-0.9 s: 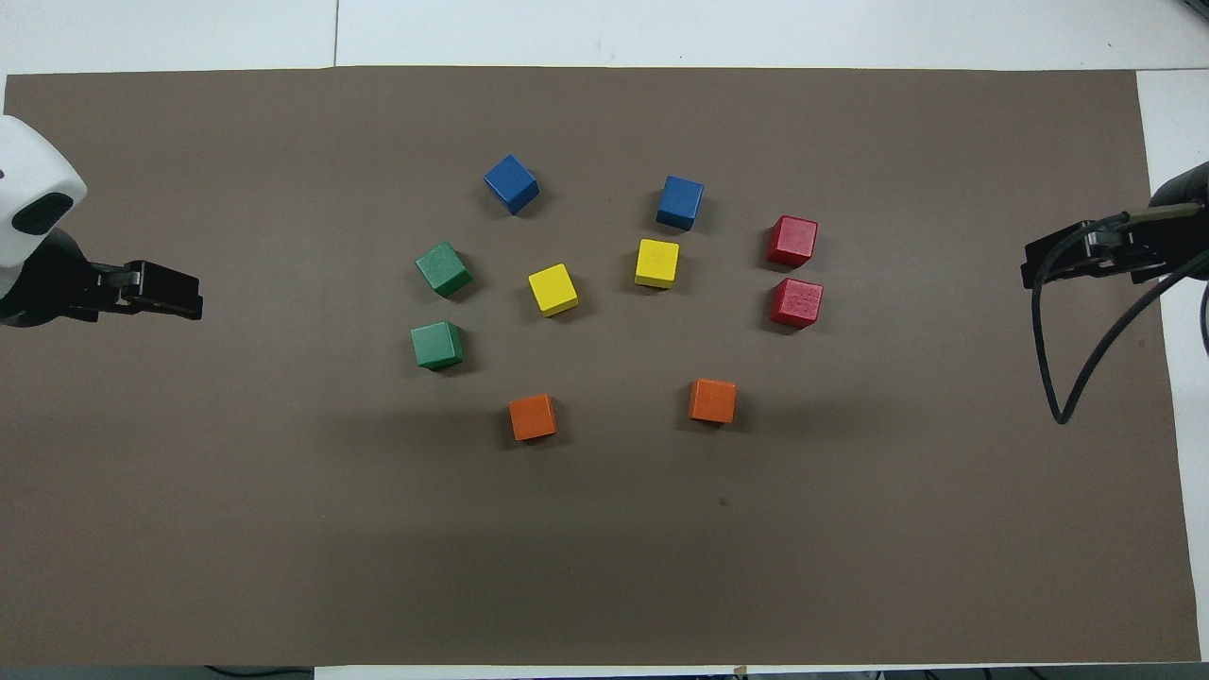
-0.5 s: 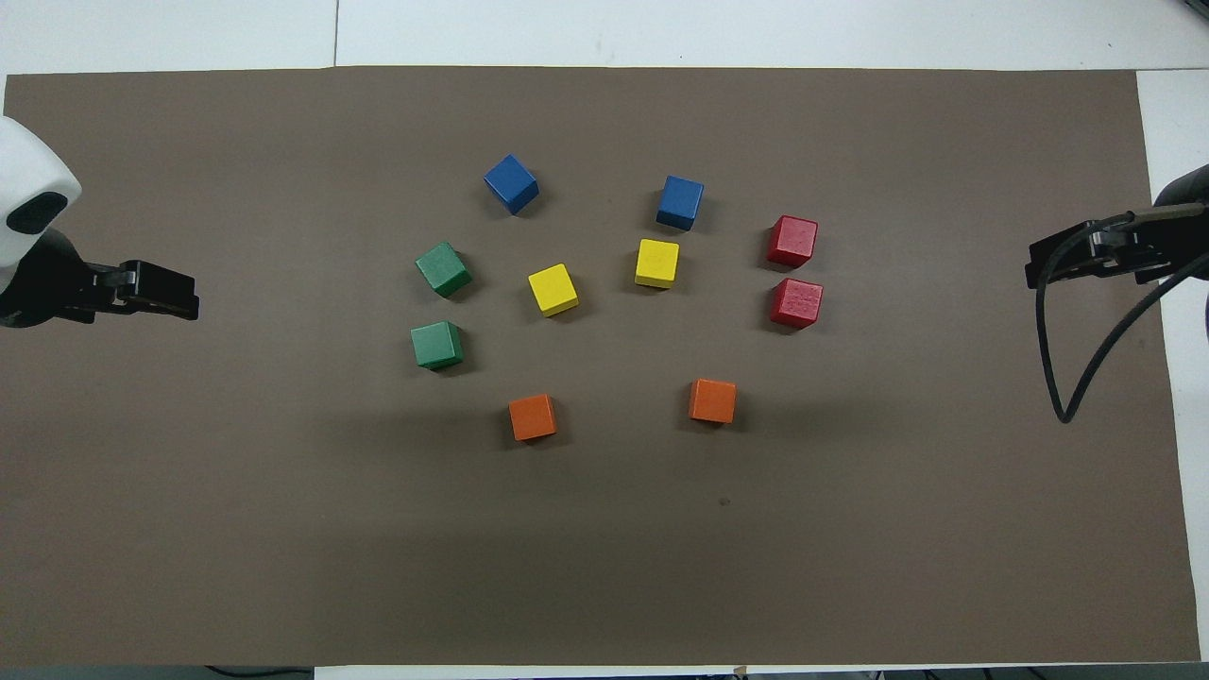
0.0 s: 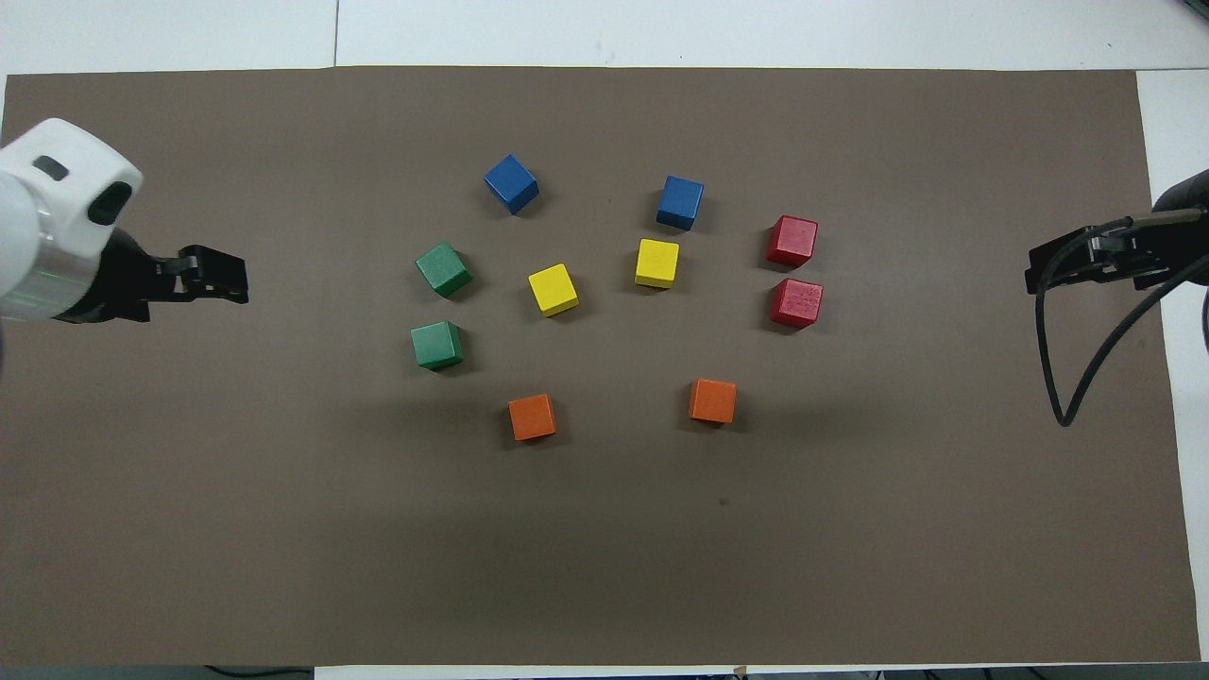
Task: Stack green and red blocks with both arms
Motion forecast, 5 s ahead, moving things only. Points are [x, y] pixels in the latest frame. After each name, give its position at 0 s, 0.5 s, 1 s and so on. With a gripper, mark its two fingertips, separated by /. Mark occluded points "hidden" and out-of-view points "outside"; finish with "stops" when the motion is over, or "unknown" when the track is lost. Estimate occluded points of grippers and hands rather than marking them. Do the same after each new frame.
green block: [436, 346] [436, 346] hidden hidden [325, 314] [241, 313] [249, 323] [249, 323] [249, 323] [249, 323] hidden
red block: [795, 302] [795, 302] [795, 302] [795, 302] [795, 302] [823, 303] [939, 292] [975, 301] [980, 302] hidden [980, 302]
robot's left gripper: [297, 294]/[211, 316] [411, 336]/[341, 354] [450, 331]/[385, 352] [470, 340]/[425, 357] [326, 302]/[285, 309] [265, 318]/[226, 318] [269, 326]/[231, 326] [267, 311]/[201, 314] [400, 236]/[337, 270] [442, 236]/[388, 275] [454, 251]/[402, 289]
robot's right gripper: [1123, 283]/[1023, 285] [922, 322]/[844, 300] [865, 310]/[796, 288] [846, 309]/[781, 289] [827, 316]/[772, 300] [834, 314]/[797, 306] [1004, 301]/[963, 301] [1001, 311]/[963, 312] [1013, 291]/[945, 293] [901, 249]/[829, 241] [846, 244]/[782, 226]

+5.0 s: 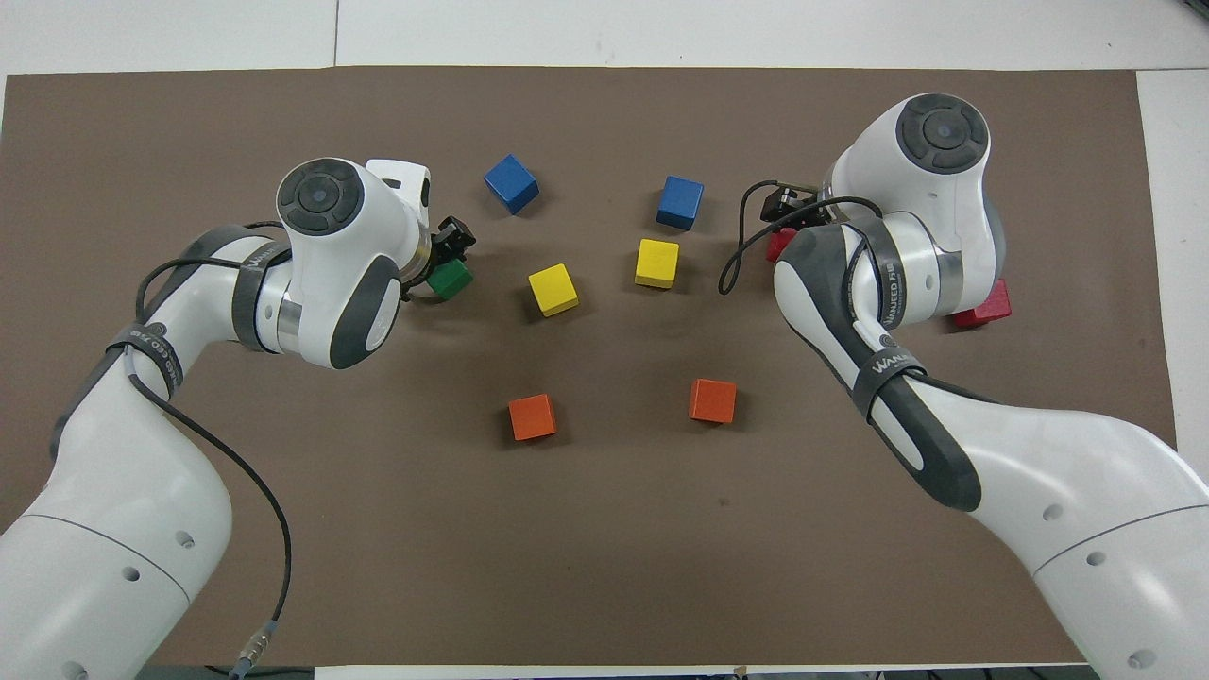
green block: [446, 274] [430, 287] [191, 301] [202, 306] [218, 309] stops
red block: [792, 240] [792, 240] [792, 240] hidden [1010, 285] [998, 290] stops
robot's left gripper: [455, 253]/[404, 291] [434, 271]/[401, 292] [222, 303]/[178, 303] [242, 304]/[202, 303] [249, 312]/[210, 308] [250, 317]/[210, 312] [219, 290]/[143, 286] [156, 316]/[59, 311] [181, 318]/[85, 318] stops
robot's right gripper: [844, 244]/[780, 225] [823, 247]/[763, 228] [809, 255]/[774, 244] [953, 258]/[911, 258] [1018, 290]/[978, 295] [1010, 292]/[971, 298] [1007, 295]/[968, 301] [1020, 291]/[953, 302] [1076, 259]/[996, 277] [1157, 286]/[1058, 303] [1157, 292]/[1058, 306]

